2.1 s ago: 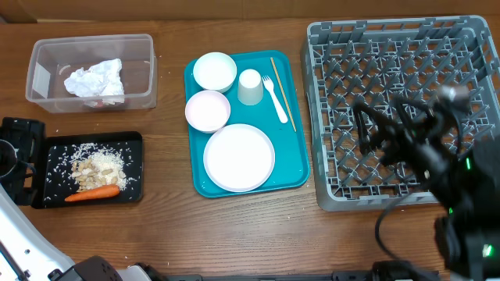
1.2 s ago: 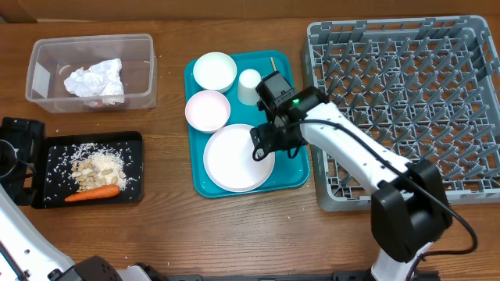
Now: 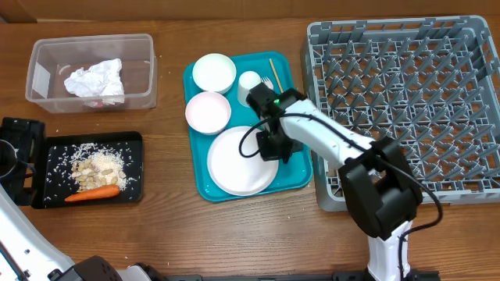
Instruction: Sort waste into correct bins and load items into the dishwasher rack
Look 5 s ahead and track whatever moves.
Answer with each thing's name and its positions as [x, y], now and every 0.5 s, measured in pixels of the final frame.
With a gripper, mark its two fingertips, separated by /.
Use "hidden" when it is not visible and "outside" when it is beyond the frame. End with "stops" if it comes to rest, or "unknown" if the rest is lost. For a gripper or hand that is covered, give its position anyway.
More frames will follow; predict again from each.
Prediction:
pale pink plate: [242, 161] [319, 84] [470, 17] [455, 30] [442, 46] [436, 48] stops
white cup: [250, 89] [250, 89] [250, 89] [250, 89] [250, 89] [250, 89] [250, 89] [250, 89] [253, 91] [303, 83] [410, 63]
robot's right gripper: [278, 157]/[278, 157] [366, 89]/[366, 89] outside [496, 42]/[496, 42] [484, 48]/[486, 48] [388, 43]/[432, 45] [224, 87]/[254, 73] [229, 84]/[261, 73] [240, 89]/[262, 82] [276, 52]/[302, 49] [399, 45]/[432, 56]

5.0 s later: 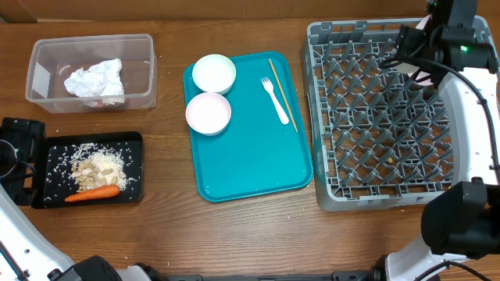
white cup: [412, 61] [396, 86] stops
pink bowl: [208, 113] [208, 113] [208, 113] [211, 116] [214, 119] [224, 125] [234, 132] [236, 133] [236, 132] [236, 133] [251, 129]
robot's right gripper: [399, 43]/[430, 53] [374, 65]/[410, 77] [238, 79]/[272, 76] [203, 131]/[233, 124] [232, 126]/[253, 126] [259, 120]/[282, 121] [204, 129]/[230, 121] [207, 144]/[228, 136] [207, 156]/[224, 148] [218, 150]/[226, 147] [230, 147]/[230, 146]

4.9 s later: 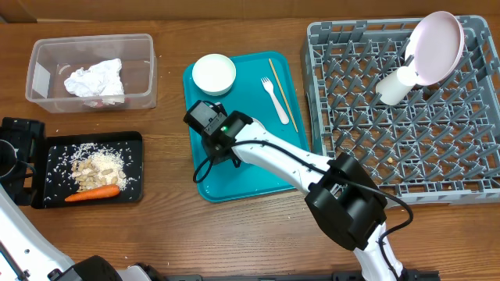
pink bowl: [238, 133] [332, 101] [359, 116] [360, 126] [358, 128] [370, 131] [375, 142] [376, 147] stops
robot's right gripper: [227, 147]/[227, 147] [311, 88]/[311, 89] [378, 94]/[378, 94] [363, 116]/[363, 116] [360, 116]/[360, 116] [389, 117]/[392, 126] [414, 111]/[422, 119] [378, 145]/[379, 146] [374, 124]/[377, 126] [256, 89]/[286, 91] [267, 108]/[293, 105]

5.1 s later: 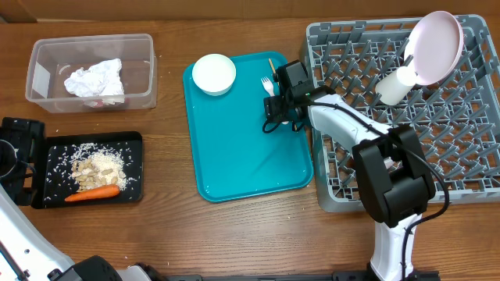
wooden chopstick: [283, 95] [278, 98] [277, 101] [274, 105] [273, 114] [273, 114] [274, 114] [277, 113] [312, 87] hidden hidden
white plastic fork: [275, 101] [273, 101] [270, 102] [255, 105] [250, 105] stops
robot's right gripper: [269, 110]/[293, 107] [263, 118]/[283, 114] [269, 131]/[284, 129] [278, 139]/[278, 139] [300, 117]/[300, 117] [270, 97]/[287, 97] [268, 109]/[283, 109] [277, 115]/[278, 115] [316, 62]/[317, 62] [319, 74]/[348, 74] [270, 78]/[301, 74]

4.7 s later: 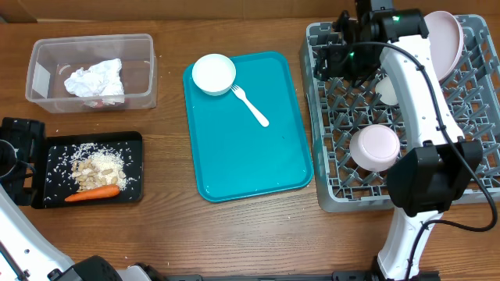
white plastic fork: [250, 105] [250, 105] [250, 105] [252, 106] [249, 113] [236, 128] [224, 144] [221, 148] [221, 148] [223, 150] [223, 153]
robot's right gripper: [313, 75]/[342, 76] [233, 95]/[266, 83] [241, 116]/[271, 105] [250, 120]/[265, 114] [258, 124]/[260, 124] [254, 130]/[258, 130] [232, 135]/[251, 139] [217, 134]/[249, 147] [227, 129]/[251, 142] [231, 140]/[250, 149] [232, 147]/[243, 153]

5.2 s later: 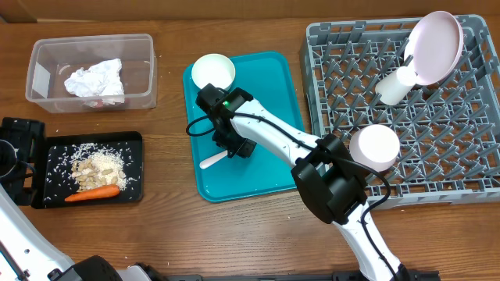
white plastic fork: [223, 153] [239, 146] [255, 138] [279, 121] [321, 91] [339, 88] [327, 105] stops
white bowl: [213, 74] [213, 74] [213, 74] [213, 74] [213, 74] [213, 74] [213, 74] [213, 74] [213, 74] [230, 95] [243, 110]
robot's right gripper: [232, 147]/[242, 153] [248, 137]/[254, 141] [260, 130]/[265, 132] [269, 129]/[270, 129] [345, 60]/[345, 60] [333, 70]/[351, 69] [308, 70]/[341, 73] [233, 50]/[267, 55] [210, 81]/[239, 89] [236, 102]/[256, 107] [250, 97]/[271, 99]

